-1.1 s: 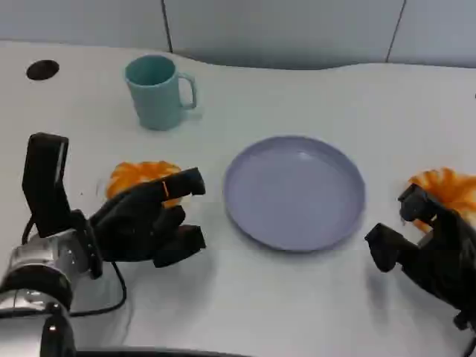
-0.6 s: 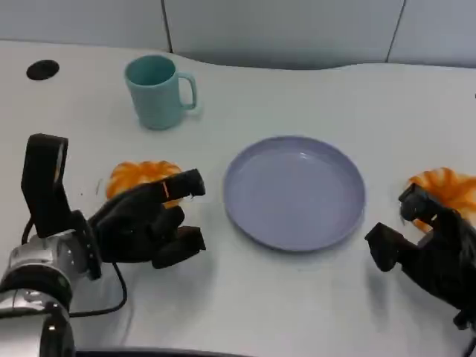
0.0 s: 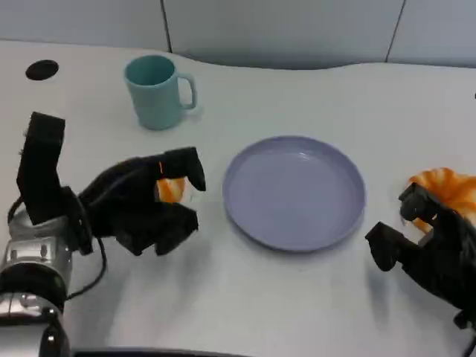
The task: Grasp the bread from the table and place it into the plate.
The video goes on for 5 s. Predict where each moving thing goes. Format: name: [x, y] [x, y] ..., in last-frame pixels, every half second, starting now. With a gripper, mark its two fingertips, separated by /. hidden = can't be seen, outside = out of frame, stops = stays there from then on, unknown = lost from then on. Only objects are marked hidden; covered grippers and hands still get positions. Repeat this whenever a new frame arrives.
left gripper: [163, 249]/[202, 187] [182, 228]/[211, 170] [166, 229]/[192, 147] [152, 228]/[175, 151] [136, 226]/[156, 160] [139, 223]/[165, 159] [144, 221]/[169, 164] [145, 217]/[166, 165] [143, 210]/[158, 162] [144, 206]/[160, 158] [152, 201]/[171, 149]

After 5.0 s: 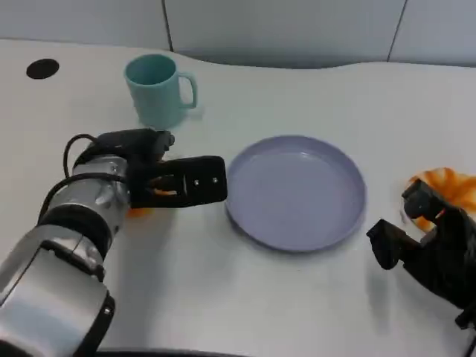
orange striped bread bun: [145, 185] [157, 167] [162, 141] [199, 118] [267, 121] [307, 156] [331, 177] stops
left gripper: [152, 201]/[171, 149] [162, 184]/[189, 132] [168, 164]/[197, 119] [203, 144]/[233, 102] [265, 138]/[300, 86] [299, 139]/[334, 62] [304, 136]/[335, 47] [238, 103]/[268, 41] [133, 119]/[190, 92] [94, 149]/[164, 134] [99, 155]/[167, 145]

